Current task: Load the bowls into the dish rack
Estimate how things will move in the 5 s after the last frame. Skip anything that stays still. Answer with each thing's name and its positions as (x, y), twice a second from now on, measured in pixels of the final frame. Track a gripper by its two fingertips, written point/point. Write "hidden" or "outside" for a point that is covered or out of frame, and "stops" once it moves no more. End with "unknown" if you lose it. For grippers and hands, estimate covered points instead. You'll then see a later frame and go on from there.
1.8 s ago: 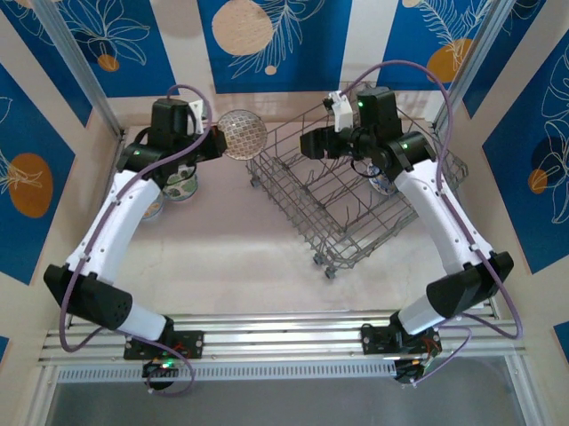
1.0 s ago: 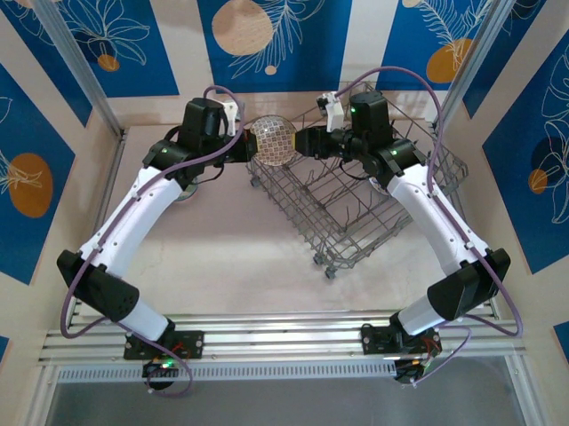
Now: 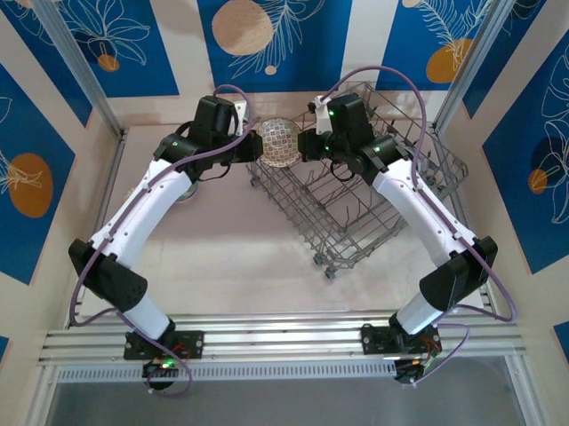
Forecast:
brown lattice-patterned bowl: (279, 142) (305, 141) (331, 139) (357, 138) (369, 166) (377, 173) (378, 173) (378, 174) (378, 175) (376, 176) (373, 179)
robot's left gripper: (259, 146)/(262, 146) (260, 144)/(272, 143) (253, 138)/(276, 137) (225, 148)/(249, 145) (214, 166)/(236, 161) (209, 168)/(231, 162) (208, 169)/(230, 163) stops
robot's right gripper: (299, 141)/(300, 141) (303, 140)/(304, 140) (318, 138)/(319, 138) (378, 139)/(378, 139) (389, 164)/(390, 164) (398, 167)/(399, 167) (389, 168)/(390, 168) (389, 169)/(389, 168) (385, 169)/(385, 168) (383, 173)/(384, 172) (379, 179)/(388, 174)

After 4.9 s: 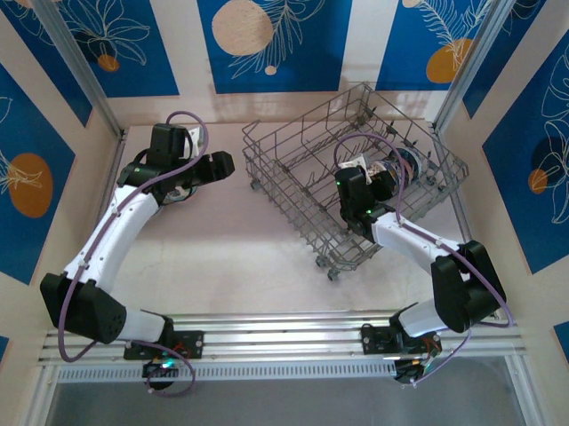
brown lattice-patterned bowl: (373, 178) (371, 181) (369, 185) (367, 188) (366, 189) hidden hidden hidden hidden hidden hidden
robot's left gripper: (209, 172)/(231, 165) (210, 173)/(231, 166) (210, 173)/(231, 166) (210, 174)/(231, 166) (210, 174)/(231, 166) (209, 175)/(230, 166) (189, 180)/(213, 170) (149, 209)/(170, 192) (172, 219)/(184, 203) (178, 214)/(183, 199) (181, 209)/(185, 197)
robot's right gripper: (379, 178)/(388, 175) (381, 182)/(398, 176) (372, 183)/(392, 175) (364, 184)/(381, 176) (365, 186)/(383, 179) (363, 186)/(383, 178) (354, 173)/(386, 163) (346, 169)/(378, 159) (340, 174)/(371, 165) (337, 175)/(368, 166) (335, 177)/(364, 167)

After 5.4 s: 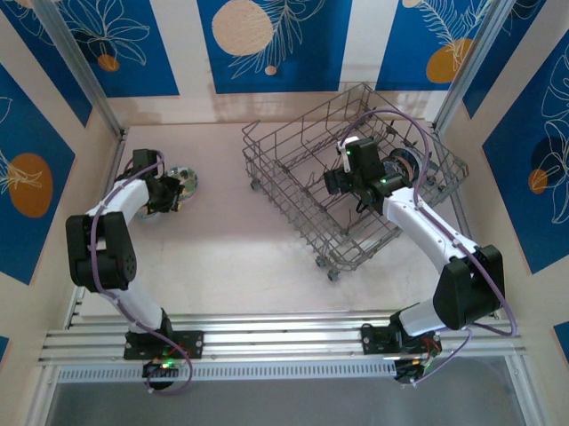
green leaf-patterned bowl: (180, 183) (185, 181) (197, 183) (205, 190) stops
black-and-white floral bowl: (180, 185) (185, 184) (197, 186) (205, 193) stops
robot's left gripper: (181, 203)/(184, 195) (183, 200)/(184, 198) (193, 200)/(193, 199) (198, 210)/(200, 207) (193, 208)/(198, 202) (193, 213)/(198, 205) (194, 214)/(199, 208) (196, 208)/(197, 206) stops

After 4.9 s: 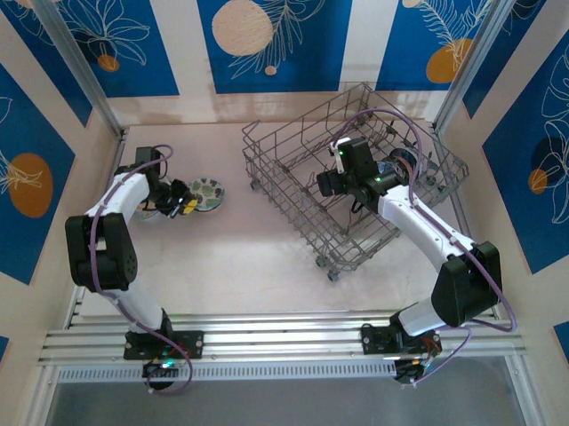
green leaf-patterned bowl: (205, 193) (206, 193) (206, 193) (207, 192) (210, 191) (213, 189) (213, 183) (214, 180) (214, 184) (211, 191) (209, 196)
robot's left gripper: (194, 208)/(196, 205) (192, 210)/(197, 203) (196, 213)/(202, 207) (198, 211)/(201, 207) (198, 207)/(199, 206) (201, 201)/(202, 201) (202, 196)/(203, 195) (202, 192)/(202, 192) (201, 196)/(201, 196) (198, 203)/(199, 203) (195, 213)/(195, 213)
robot's right gripper: (326, 180)/(355, 170) (325, 180)/(354, 170) (324, 181)/(353, 170) (324, 181)/(353, 170) (324, 180)/(353, 170) (324, 181)/(353, 171) (319, 178)/(348, 167) (310, 167)/(340, 156) (270, 179)/(297, 165) (225, 200)/(250, 191) (219, 208)/(245, 205)

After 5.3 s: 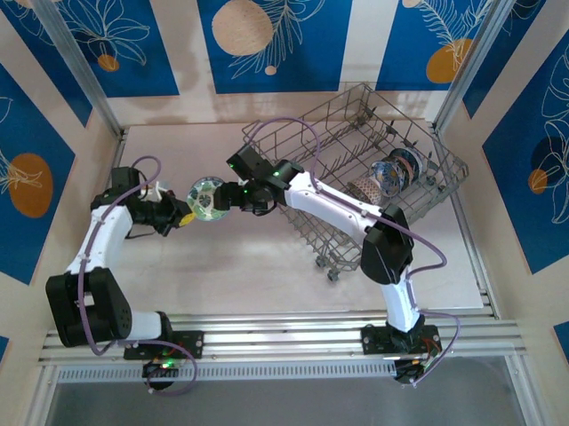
green leaf-patterned bowl: (208, 200) (210, 203) (210, 204) (209, 201) (207, 195) (205, 165) (289, 118) (324, 132) (344, 161) (359, 185) (359, 190)
robot's left gripper: (194, 215)/(194, 214) (196, 217)/(196, 217) (196, 219)/(196, 218) (195, 221)/(197, 217) (185, 213)/(193, 197) (177, 195)/(185, 177) (182, 193)/(189, 175) (196, 193)/(206, 175) (205, 196)/(217, 180) (208, 194)/(221, 178) (210, 195)/(223, 179)
robot's right gripper: (220, 205)/(245, 206) (221, 206)/(239, 208) (227, 208)/(234, 209) (229, 204)/(230, 205) (227, 197)/(228, 197) (227, 156)/(228, 156) (298, 123)/(299, 123) (350, 130)/(351, 130) (370, 168)/(371, 168) (376, 181)/(376, 181) (370, 179)/(371, 179)

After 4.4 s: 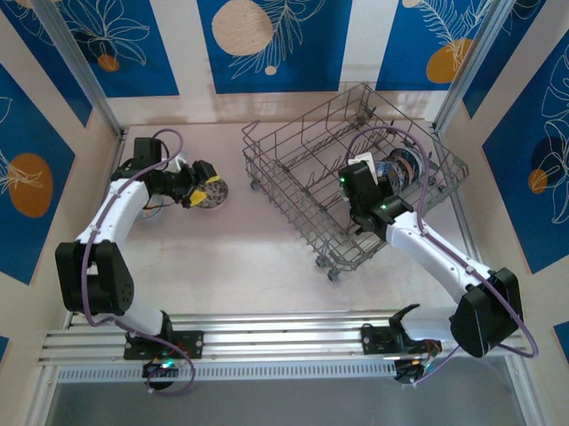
green leaf-patterned bowl: (359, 184) (359, 189) (359, 192) (360, 194) stops
robot's left gripper: (207, 195)/(219, 178) (210, 195)/(223, 179) (211, 198)/(224, 182) (212, 200)/(225, 184) (213, 200)/(226, 184) (215, 201)/(228, 185) (218, 202)/(232, 187) (219, 204)/(232, 188) (222, 205)/(236, 190) (225, 206)/(239, 191) (226, 207)/(240, 192)
robot's right gripper: (376, 183)/(377, 182) (371, 179)/(372, 179) (365, 183)/(366, 183) (373, 195)/(374, 195) (373, 194)/(374, 194) (371, 195)/(372, 195) (367, 195)/(368, 195) (364, 182)/(364, 182) (359, 178)/(360, 178) (368, 185)/(368, 184) (363, 189)/(364, 189)

